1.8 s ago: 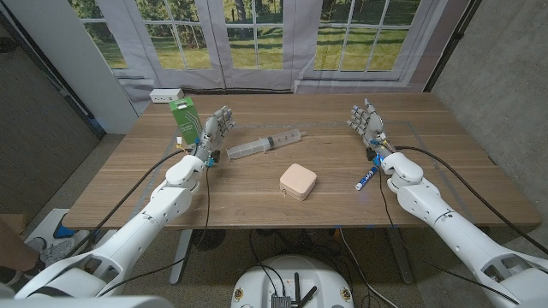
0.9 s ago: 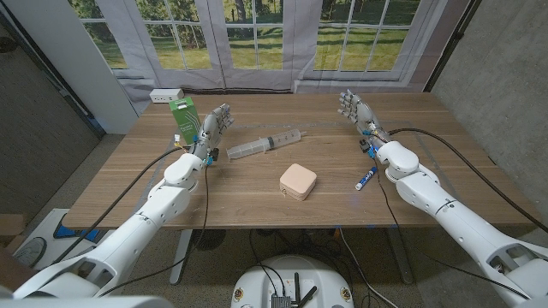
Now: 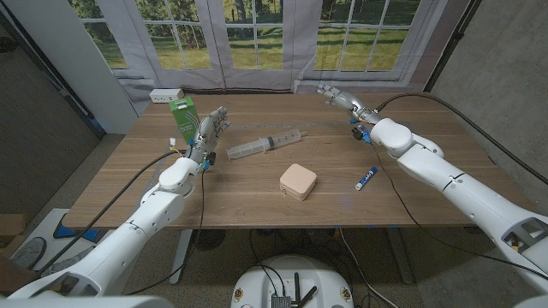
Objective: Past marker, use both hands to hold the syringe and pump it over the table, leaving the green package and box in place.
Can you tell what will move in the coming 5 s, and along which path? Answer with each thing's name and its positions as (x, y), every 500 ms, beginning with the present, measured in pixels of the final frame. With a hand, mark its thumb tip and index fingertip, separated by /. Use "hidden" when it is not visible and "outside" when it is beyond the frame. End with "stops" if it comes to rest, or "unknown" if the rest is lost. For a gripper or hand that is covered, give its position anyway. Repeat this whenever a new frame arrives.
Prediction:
left robot hand: (221, 108)/(226, 110) (219, 109)/(224, 111) (217, 110)/(223, 111) (216, 111)/(222, 112) (218, 111)/(223, 113) (218, 112)/(223, 114) (217, 113)/(223, 115) (215, 114)/(221, 116) (214, 116)/(220, 118) stops
right robot hand: (326, 102)/(319, 86) (314, 106)/(309, 88) (302, 110)/(299, 89) (293, 115)/(292, 92) (290, 123)/(287, 98) (289, 129)/(283, 106) (286, 135)/(281, 112) (285, 139)/(278, 117) (283, 142)/(275, 123) (284, 146)/(273, 126) (286, 148)/(275, 129)

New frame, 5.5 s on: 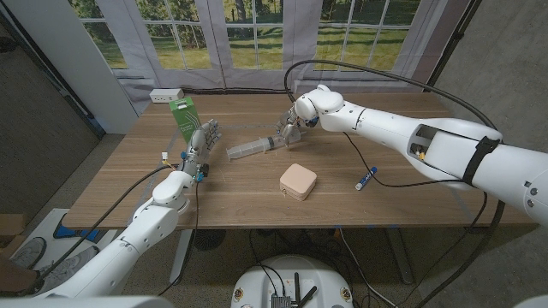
large clear plastic syringe: (265, 145) (265, 145) (265, 145) (266, 146) (266, 146) (267, 143) (267, 138) (269, 133) (274, 130) (280, 125) (285, 119)
left robot hand: (211, 120)/(218, 122) (213, 120)/(218, 123) (214, 120)/(219, 123) (215, 121)/(220, 124) (215, 122)/(220, 125) (214, 122)/(220, 125) (216, 122)/(221, 125) (216, 120)/(222, 124) (218, 116)/(223, 119) (219, 110)/(223, 113) (221, 103)/(225, 105)
right robot hand: (288, 149)/(277, 133) (288, 147)/(278, 133) (289, 146)/(280, 133) (289, 145)/(281, 134) (290, 144)/(283, 134) (290, 142)/(284, 133) (290, 137)/(285, 128) (292, 133)/(287, 124) (297, 131)/(292, 120) (303, 130)/(301, 118) (307, 129)/(307, 117)

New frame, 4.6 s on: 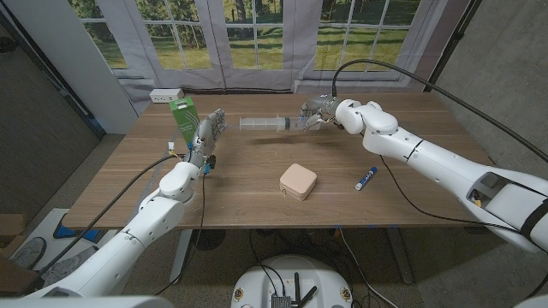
large clear plastic syringe: (281, 124) (286, 117) (289, 114) (290, 111) stops
left robot hand: (219, 109)/(223, 111) (222, 101)/(225, 104) (223, 91)/(225, 94) (223, 84)/(223, 80) (229, 80)/(226, 74) (235, 75)/(230, 68) (242, 77)/(237, 70) (250, 82)/(246, 76) (255, 87)/(253, 81) stops

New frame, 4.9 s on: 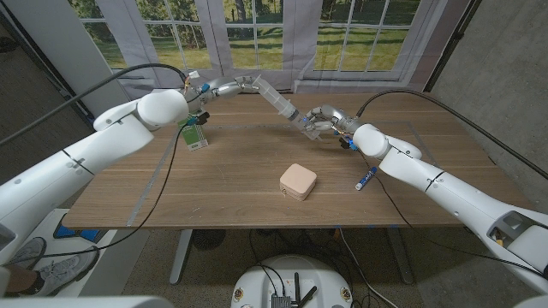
left robot hand: (258, 87)/(256, 80) (260, 89)/(259, 82) (263, 91)/(262, 84) (265, 93)/(265, 86) (267, 96)/(267, 89) (269, 99)/(270, 92) (271, 102)/(272, 95) (272, 102)/(273, 95) (271, 103)/(272, 95) (270, 103)/(271, 96) (266, 101)/(266, 94)

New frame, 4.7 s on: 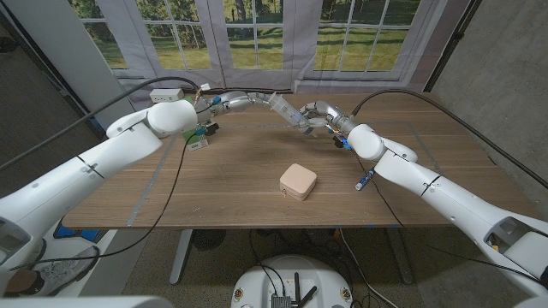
large clear plastic syringe: (292, 115) (293, 116) (293, 118) (294, 119) (294, 120) (293, 119) (291, 121) (290, 123) (289, 125) (289, 128) (289, 131)
left robot hand: (270, 104)/(271, 97) (264, 100)/(264, 92) (258, 96)/(256, 87) (252, 92)/(250, 83) (245, 92)/(242, 83) (238, 93)/(235, 86) (229, 98)/(228, 92) (220, 103)/(221, 98) (213, 108)/(215, 103) (212, 111)/(214, 106) (211, 114)/(213, 110)
right robot hand: (298, 126)/(301, 113) (299, 128)/(301, 115) (299, 130)/(302, 117) (300, 131)/(302, 118) (300, 131)/(303, 118) (300, 129)/(301, 117) (299, 131)/(300, 117) (298, 132)/(299, 118) (297, 134)/(298, 119) (298, 136)/(297, 122) (299, 139)/(297, 124)

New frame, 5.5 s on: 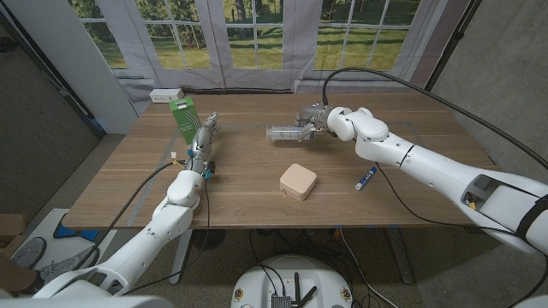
large clear plastic syringe: (289, 133) (289, 136) (290, 139) (290, 142) (291, 143) stops
right robot hand: (299, 141)/(296, 127) (299, 144)/(296, 129) (300, 147)/(297, 131) (301, 149)/(297, 134) (301, 151)/(296, 135) (301, 153)/(294, 136) (301, 154)/(292, 136) (301, 154)/(290, 133) (302, 151)/(288, 129) (304, 146)/(292, 124) (307, 142)/(295, 118)

